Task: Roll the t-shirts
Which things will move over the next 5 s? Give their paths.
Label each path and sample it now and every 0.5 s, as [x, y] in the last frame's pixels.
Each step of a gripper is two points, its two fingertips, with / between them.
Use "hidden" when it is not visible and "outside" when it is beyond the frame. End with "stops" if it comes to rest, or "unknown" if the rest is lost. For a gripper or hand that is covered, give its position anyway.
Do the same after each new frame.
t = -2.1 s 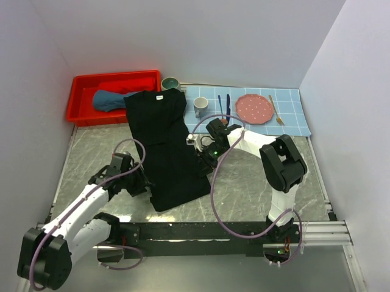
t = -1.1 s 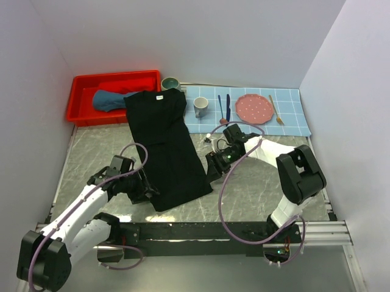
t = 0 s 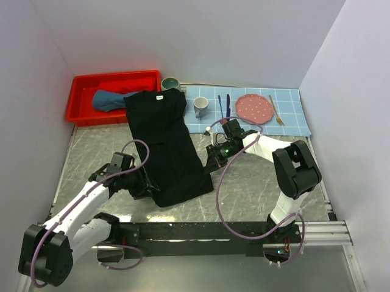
robot's left gripper: [152, 195]/[159, 189] [151, 199]/[160, 194] [157, 195]/[158, 194] [156, 190]/[156, 190] [152, 192]/[152, 192] [142, 177]/[155, 169] [164, 164]/[174, 180] [182, 195]/[181, 217] [177, 199]/[176, 217] [175, 199]/[174, 215] [173, 204]/[172, 210]
robot's right gripper: [204, 173]/[205, 173] [205, 174]/[205, 174] [205, 174]/[205, 174] [205, 173]/[205, 173] [201, 172]/[201, 172] [203, 169]/[210, 165] [212, 184]/[212, 165] [213, 200]/[205, 185] [209, 199]/[201, 184] [204, 194]/[197, 181] [202, 190]/[197, 182]

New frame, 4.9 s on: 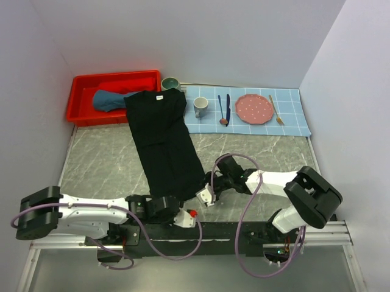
black t-shirt: [167, 146] [168, 148] [169, 151] [173, 158] [175, 161] stops
robot's left gripper: [172, 204]/[171, 212] [172, 203]/[172, 203] [170, 202]/[170, 202] [180, 210]/[180, 210] [184, 212]/[184, 212] [186, 205]/[186, 205] [175, 214]/[175, 214] [173, 203]/[173, 203] [170, 201]/[170, 201] [170, 202]/[170, 202] [172, 196]/[172, 196]
robot's right gripper: [202, 190]/[197, 182] [202, 188]/[202, 188] [203, 187]/[203, 187] [213, 200]/[213, 200] [215, 201]/[215, 201] [214, 196]/[214, 196] [212, 198]/[212, 198] [208, 193]/[208, 193] [206, 190]/[206, 189] [217, 191]/[215, 170] [212, 204]/[202, 187]

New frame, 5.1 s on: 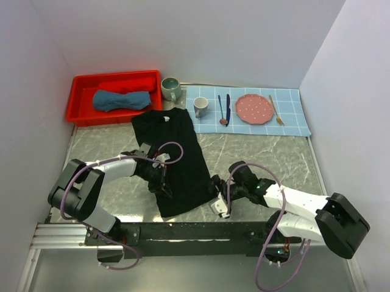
robot's left gripper: [172, 196]/[172, 196] [172, 197]/[172, 197] [169, 193]/[169, 193] [170, 193]/[170, 193] [166, 190]/[166, 190] [157, 166]/[165, 164] [173, 176]/[177, 190] [185, 201]/[185, 216] [177, 197]/[178, 212] [171, 210]/[171, 210] [164, 209]/[164, 209]
robot's right gripper: [211, 204]/[201, 187] [203, 198]/[195, 189] [204, 196]/[195, 187] [200, 197]/[191, 190] [190, 193]/[187, 188] [200, 202]/[200, 202] [197, 199]/[197, 199] [197, 192]/[197, 192] stops

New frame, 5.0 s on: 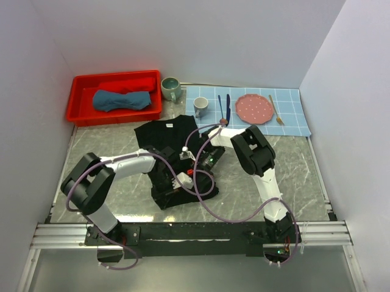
robot's left gripper: [164, 209]/[164, 209] [163, 213]/[163, 213] [162, 210]/[162, 211] [155, 204]/[157, 207] [173, 172]/[175, 185] [180, 188]/[181, 202] [172, 195]/[171, 207] [172, 201]/[172, 201] [170, 204]/[170, 204] [167, 203]/[167, 203] [166, 200]/[166, 200]
robot's right gripper: [197, 193]/[197, 193] [198, 191]/[198, 191] [194, 184]/[194, 184] [191, 184]/[191, 184] [191, 186]/[191, 186] [191, 187]/[191, 187] [191, 188]/[191, 188] [192, 186]/[192, 186] [221, 170]/[224, 155] [216, 213]/[209, 193] [200, 207]/[194, 189]

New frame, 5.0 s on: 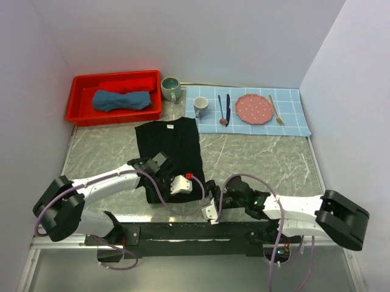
robot's left gripper: [166, 200]/[166, 200] [165, 200]/[165, 200] [168, 194]/[168, 194] [172, 195]/[172, 195] [167, 191]/[167, 191] stops
robot's right gripper: [201, 207]/[195, 189] [188, 197]/[185, 183] [189, 188]/[188, 184] [196, 197]/[195, 194] [193, 192]/[192, 191] [192, 190]/[192, 189] [204, 178]/[209, 166] [204, 199]/[201, 178] [199, 192]/[196, 173] [198, 194]/[194, 176] [193, 194]/[187, 179]

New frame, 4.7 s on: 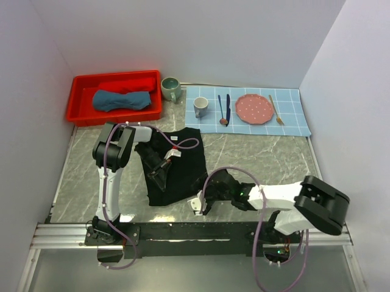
black t-shirt: [174, 165] [174, 165] [173, 165] [172, 165] [173, 166] [174, 166] [177, 169] [179, 173] [181, 174] [185, 172] [185, 174]
robot's left gripper: [165, 191]/[165, 191] [165, 190]/[165, 190] [160, 184]/[162, 185] [162, 176]/[166, 195] [167, 188]/[168, 208] [166, 194]/[166, 200] [168, 189]/[168, 190] [169, 199]/[169, 200] [171, 198]/[171, 198] [174, 193]/[174, 193] [174, 194]/[174, 194]
robot's right gripper: [196, 196]/[190, 180] [190, 191]/[185, 182] [187, 188]/[185, 185] [188, 189]/[187, 186] [190, 189]/[189, 186] [191, 190]/[190, 187] [191, 186]/[191, 184] [195, 194]/[195, 192] [197, 192]/[197, 191] [206, 177]/[212, 178] [221, 184]/[228, 166]

